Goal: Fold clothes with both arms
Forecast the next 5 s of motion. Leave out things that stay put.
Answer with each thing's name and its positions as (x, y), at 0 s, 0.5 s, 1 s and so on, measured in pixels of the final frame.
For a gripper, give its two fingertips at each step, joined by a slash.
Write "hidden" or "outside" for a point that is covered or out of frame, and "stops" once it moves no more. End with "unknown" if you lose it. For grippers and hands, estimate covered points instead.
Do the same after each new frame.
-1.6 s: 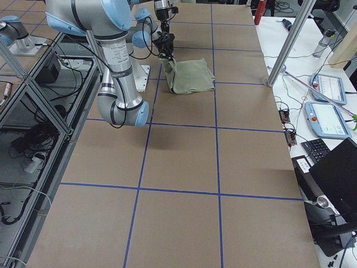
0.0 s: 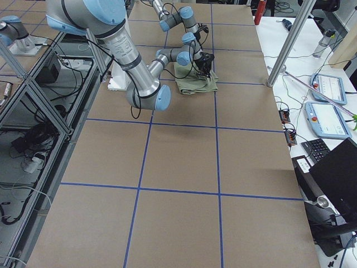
robot's left gripper: (201, 56)/(201, 56) (202, 55)/(202, 56) (202, 52)/(203, 54) (203, 47)/(204, 51) (203, 46)/(204, 51) (203, 46)/(204, 51) (203, 46)/(204, 51) (203, 46)/(204, 51) (202, 46)/(203, 51) (199, 39)/(199, 44) (202, 15)/(199, 22)
robot's right gripper: (210, 78)/(210, 78) (213, 78)/(213, 78) (214, 73)/(211, 79) (206, 69)/(204, 78) (213, 73)/(210, 80) (213, 76)/(211, 81) (212, 78)/(211, 80) (221, 82)/(221, 82) (224, 79)/(223, 82) (228, 70)/(226, 78) (225, 77)/(228, 85)

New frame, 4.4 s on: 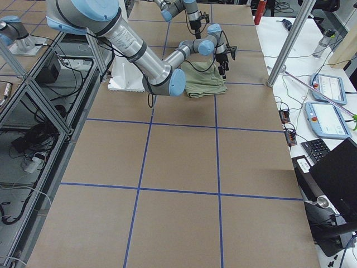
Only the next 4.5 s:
robot's left gripper: (200, 42)/(200, 47) (201, 20)/(198, 27) outside/(202, 1) outside outside stops
robot's right gripper: (227, 72)/(225, 79) (226, 73)/(228, 81) (220, 106)/(228, 117) (194, 152)/(198, 169) (171, 171)/(172, 190) (167, 175)/(168, 195) stops

